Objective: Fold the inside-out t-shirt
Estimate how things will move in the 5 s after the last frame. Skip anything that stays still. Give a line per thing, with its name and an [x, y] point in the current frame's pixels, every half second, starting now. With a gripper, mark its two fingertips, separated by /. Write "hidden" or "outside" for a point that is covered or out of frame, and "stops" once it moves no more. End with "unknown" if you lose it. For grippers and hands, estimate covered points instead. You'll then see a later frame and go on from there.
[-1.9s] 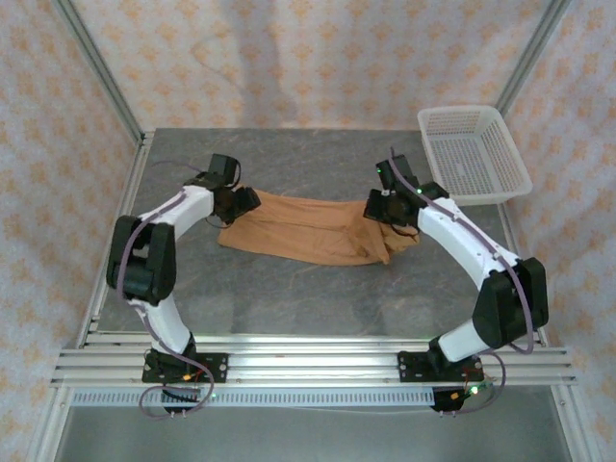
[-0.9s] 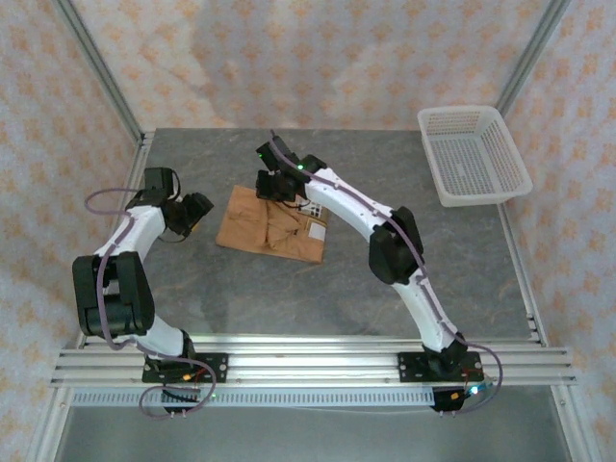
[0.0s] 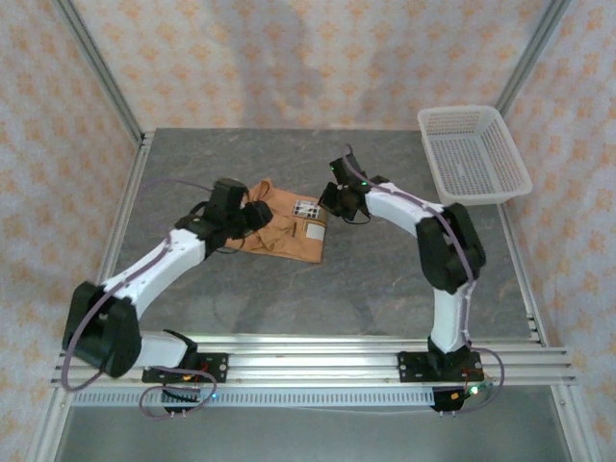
orange-brown t-shirt: [273, 222] [273, 221] [272, 219] [272, 218] [269, 214] [268, 214] [258, 214] [253, 214] [259, 217] [280, 235] [289, 243]
robot's left gripper: [256, 220]/[268, 213] [292, 231]/[303, 225] [213, 226]/[222, 217] [276, 207]/[287, 202] [227, 188]/[235, 183] [233, 199]/[244, 193] [226, 219]/[235, 213] [233, 220]/[248, 214] [226, 213]/[242, 206] [238, 221]/[252, 216] [247, 187]/[267, 181]
robot's right gripper: [326, 206]/[326, 206] [323, 214]/[323, 214] [323, 214]/[323, 214] [322, 215]/[322, 215] [320, 218]/[320, 218] [321, 221]/[321, 221] [314, 226]/[314, 226] [321, 247]/[324, 248] [282, 201]/[288, 203] [301, 241]/[307, 243] [302, 242]/[316, 245]

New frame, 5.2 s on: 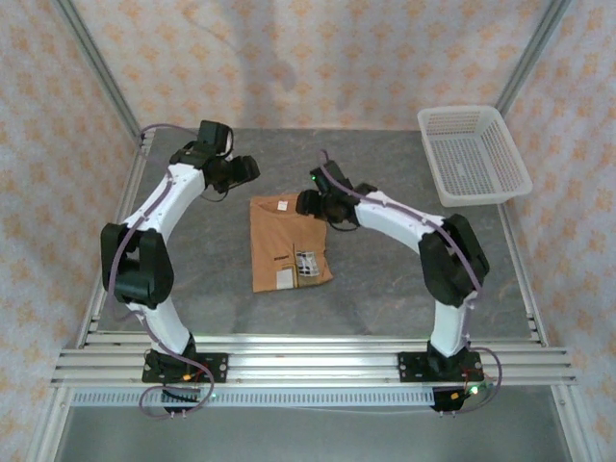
orange-brown t-shirt: [289, 244] [289, 244] [289, 244] [288, 243] [288, 242] [294, 202] [303, 137] [302, 177] [300, 218] [298, 234] [298, 234]
robot's left gripper: [236, 182]/[255, 174] [239, 206]/[256, 198] [240, 211]/[255, 203] [247, 211]/[258, 205] [261, 203]/[262, 203] [265, 186]/[265, 185] [262, 118]/[263, 117] [272, 213]/[272, 212] [258, 225]/[259, 225] [261, 225]/[261, 225] [244, 206]/[263, 199]
robot's right gripper: [303, 207]/[322, 211] [309, 205]/[327, 209] [310, 207]/[314, 208] [311, 207]/[313, 208] [310, 207]/[311, 207] [316, 199]/[317, 199] [310, 109]/[311, 109] [331, 224]/[332, 224] [322, 216]/[323, 216] [323, 221]/[325, 222] [331, 207]/[340, 211]

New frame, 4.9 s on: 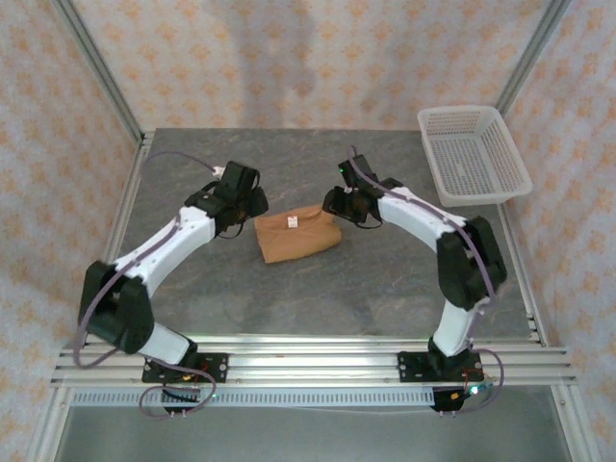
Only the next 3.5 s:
orange-brown t-shirt: [297, 234] [299, 233] [263, 209] [259, 209] [241, 201] [187, 188] stops
robot's left gripper: [239, 208]/[259, 201] [269, 244]/[281, 237] [231, 210]/[243, 203] [252, 188]/[272, 179] [242, 200]/[259, 188] [194, 188]/[218, 171] [199, 194]/[234, 194] [185, 222]/[219, 220]
robot's right gripper: [328, 208]/[341, 212] [322, 230]/[323, 231] [289, 210]/[291, 212] [306, 185]/[316, 194] [336, 193]/[347, 203] [386, 193]/[402, 204] [426, 222]/[457, 229] [430, 211]/[463, 223]

